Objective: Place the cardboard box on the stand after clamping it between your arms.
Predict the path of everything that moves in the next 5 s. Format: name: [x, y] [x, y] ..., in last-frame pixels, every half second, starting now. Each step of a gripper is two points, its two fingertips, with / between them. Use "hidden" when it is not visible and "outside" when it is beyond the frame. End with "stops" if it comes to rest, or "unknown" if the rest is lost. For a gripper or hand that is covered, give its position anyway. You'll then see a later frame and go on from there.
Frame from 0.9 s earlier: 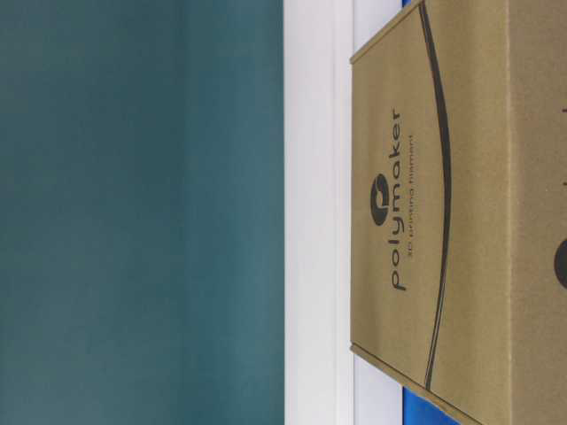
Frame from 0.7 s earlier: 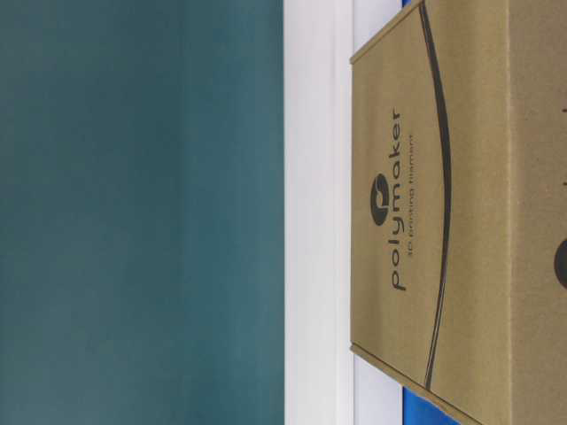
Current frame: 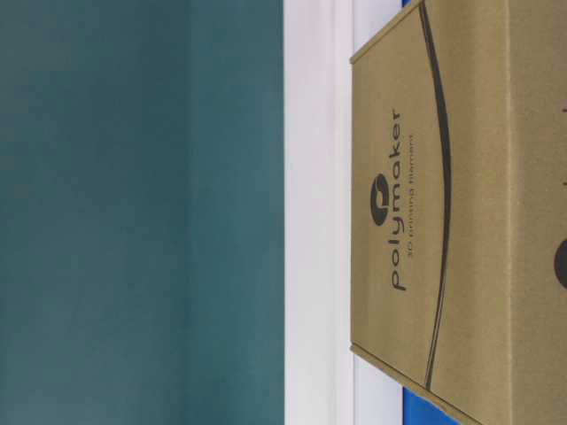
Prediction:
brown cardboard box: [496, 207] [496, 207] [496, 207] [496, 207] [495, 208] [493, 210] [402, 212] [288, 212] [277, 208] [270, 207] [266, 202]
left gripper: outside outside outside outside [423, 385]/[471, 420] [417, 380]/[460, 416] [340, 384]/[374, 418] [244, 389]/[268, 423] [225, 382]/[246, 418] [226, 378]/[247, 413] [242, 354]/[271, 395]
right gripper: outside outside outside outside outside [427, 37]/[465, 7] [349, 40]/[381, 8] [249, 42]/[274, 9] [247, 40]/[271, 7] [246, 43]/[270, 11] [240, 63]/[265, 30]

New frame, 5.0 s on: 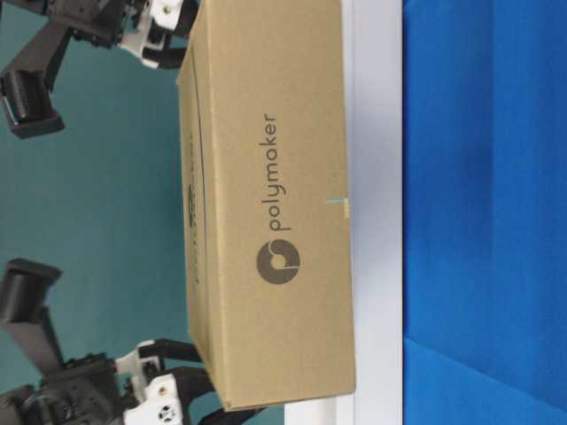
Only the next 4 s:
brown cardboard box: [268, 202] [256, 203] [251, 209] [260, 212] [270, 207] [273, 205] [277, 203] stops
left gripper: [244, 356]/[273, 398] [228, 338]/[254, 365] [234, 333]/[261, 354] [243, 331]/[271, 347] [244, 325]/[271, 338] [236, 323]/[260, 334] [229, 324]/[250, 331] [213, 366]/[235, 368] [148, 360]/[175, 368]
right gripper: [239, 62]/[264, 28] [249, 73]/[277, 41] [243, 92]/[269, 68] [246, 102]/[270, 82] [259, 100]/[282, 79] [270, 96]/[295, 77] [268, 88]/[292, 72] [253, 44]/[266, 30] [188, 38]/[199, 26]

